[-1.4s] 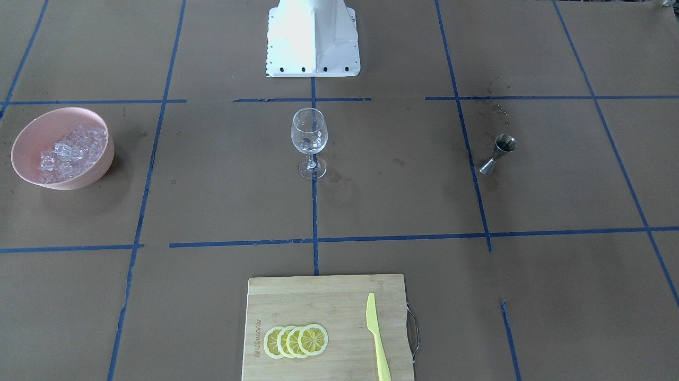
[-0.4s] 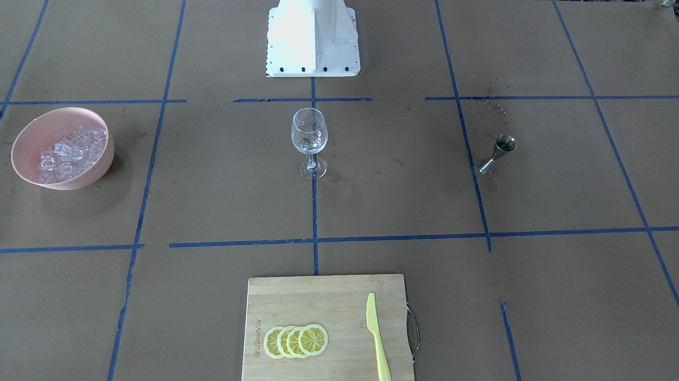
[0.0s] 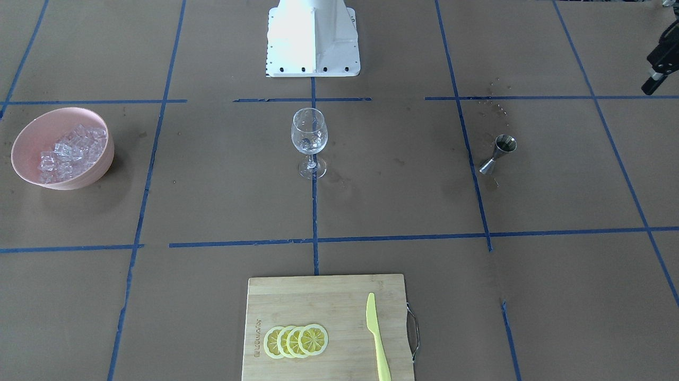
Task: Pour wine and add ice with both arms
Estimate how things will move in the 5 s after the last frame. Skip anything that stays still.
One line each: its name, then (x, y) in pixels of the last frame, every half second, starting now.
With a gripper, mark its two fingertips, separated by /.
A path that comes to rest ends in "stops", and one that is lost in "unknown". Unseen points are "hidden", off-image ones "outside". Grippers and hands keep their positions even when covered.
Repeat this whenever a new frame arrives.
robot's left gripper: outside/(648, 92) (607, 94)/(565, 88) (566, 96)/(529, 91) (529, 99)/(495, 99) (524, 110)/(489, 114) (512, 131)/(478, 136) (510, 142)/(476, 147) (508, 149)/(475, 154) (511, 157)/(479, 163) (510, 162)/(485, 168) (504, 167)/(493, 170)

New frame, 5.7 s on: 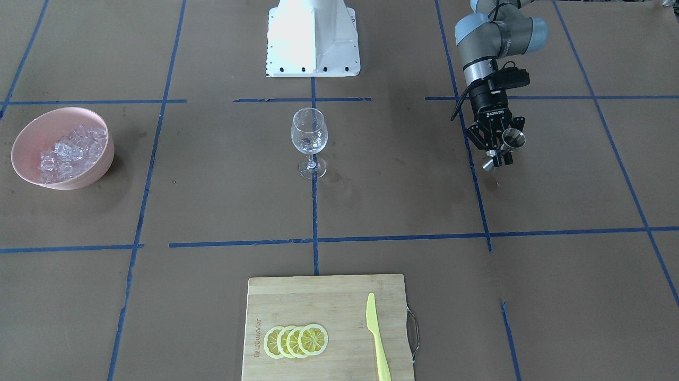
steel jigger: (504, 149) (471, 144) (432, 133) (391, 122) (362, 114) (353, 110) (347, 104) (340, 104) (336, 104) (340, 107) (344, 110)
robot's left gripper: (509, 165)/(500, 167) (479, 163)/(469, 164) (428, 153)/(417, 153) (387, 144)/(376, 143) (365, 138)/(354, 137) (361, 135)/(351, 134) (353, 125)/(344, 125) (341, 121)/(334, 122) (340, 121)/(335, 123) (343, 122)/(340, 125) (348, 126)/(345, 129)
robot's right gripper: outside outside outside outside (23, 143)/outside (32, 142)/outside (40, 133)/(1, 135) (48, 133)/(8, 135) stops

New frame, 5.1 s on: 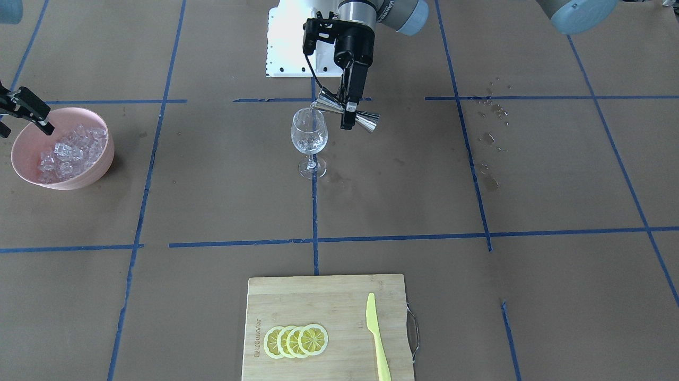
steel jigger: (345, 111) (351, 112) (357, 113) (363, 114) (403, 119) (443, 124) (476, 128) (493, 130) (500, 130) stops
robot's left gripper: (349, 126)/(346, 129) (351, 126)/(350, 130) (352, 126)/(351, 130) (363, 127)/(362, 131) (410, 134)/(405, 138) (452, 141)/(443, 144) (484, 146)/(474, 149) (510, 149)/(499, 151) stops
robot's right gripper: (51, 133)/(11, 135) (51, 133)/(11, 135) (52, 133)/(12, 135) (54, 134)/(14, 137) (56, 135)/(16, 137) (64, 139)/(24, 140) (81, 146)/(43, 146) (83, 148)/(51, 148) (79, 145)/(56, 145) stops

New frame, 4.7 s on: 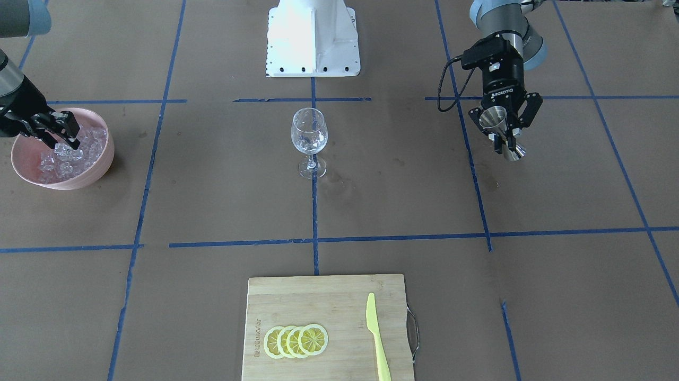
steel jigger: (501, 131) (501, 132) (501, 133) (502, 134) (508, 138) (514, 143) (518, 147) (517, 151) (517, 155) (508, 155) (500, 155)
clear ice cube: (64, 150) (57, 151) (50, 152) (44, 153) (36, 147) (28, 139) (42, 135) (83, 134) (123, 133) (162, 127) (200, 120)
robot's left gripper: (512, 151)/(501, 153) (511, 151)/(501, 153) (512, 152)/(501, 154) (512, 153)/(501, 155) (515, 159)/(504, 161) (521, 165)/(511, 166) (521, 169)/(510, 169) (519, 173)/(509, 173) (517, 173)/(508, 173) (505, 170)/(497, 169) (500, 170)/(492, 170)
robot's right gripper: (78, 147)/(57, 147) (75, 149)/(57, 149) (66, 151)/(55, 151) (55, 153)/(47, 153) (48, 150)/(39, 150) (40, 140)/(30, 141) (47, 137)/(37, 139) (76, 137)/(66, 140) (137, 133)/(127, 138) (184, 124)/(174, 131) (212, 117)/(203, 124)

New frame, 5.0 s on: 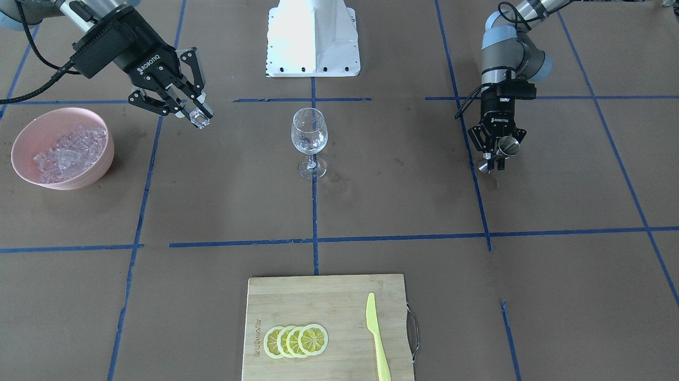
clear ice cube: (199, 120) (216, 118) (232, 117) (248, 115) (266, 111) (282, 108) (296, 104) (305, 112) (310, 127) (312, 137) (310, 139)
robot's left gripper: (500, 170)/(492, 170) (500, 170)/(489, 170) (507, 168)/(481, 167) (507, 163)/(471, 159) (510, 155)/(475, 150) (515, 136)/(481, 129) (507, 121)/(474, 113) (499, 107)/(467, 97) (495, 101)/(463, 91) (493, 95)/(460, 85) (498, 83)/(464, 73)
robot's right gripper: (212, 117)/(202, 124) (225, 114)/(215, 122) (240, 114)/(231, 122) (262, 114)/(252, 121) (281, 112)/(271, 118) (292, 109)/(282, 115) (305, 103)/(295, 109) (311, 100)/(302, 105) (312, 101)/(303, 106) (320, 92)/(289, 109) (311, 82)/(271, 101)

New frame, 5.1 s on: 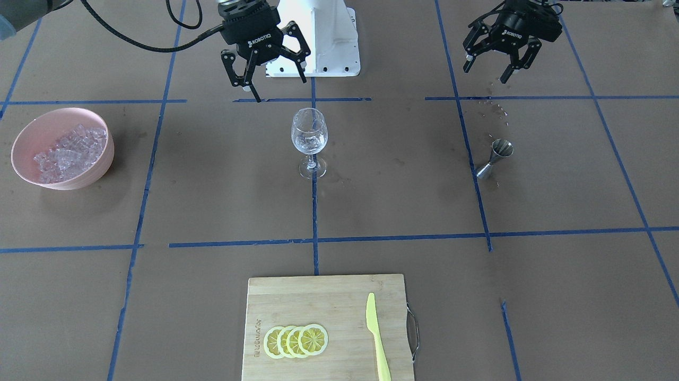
robot's left gripper: (501, 82)/(466, 72) (543, 106)/(501, 96) (590, 143)/(540, 133) (659, 167)/(610, 156) outside/(662, 152) outside/(678, 144) outside outside stops
robot's right gripper: (304, 82)/(262, 100) (251, 102)/(204, 114) (152, 143)/(99, 153) (14, 183)/outside outside outside outside outside outside outside outside

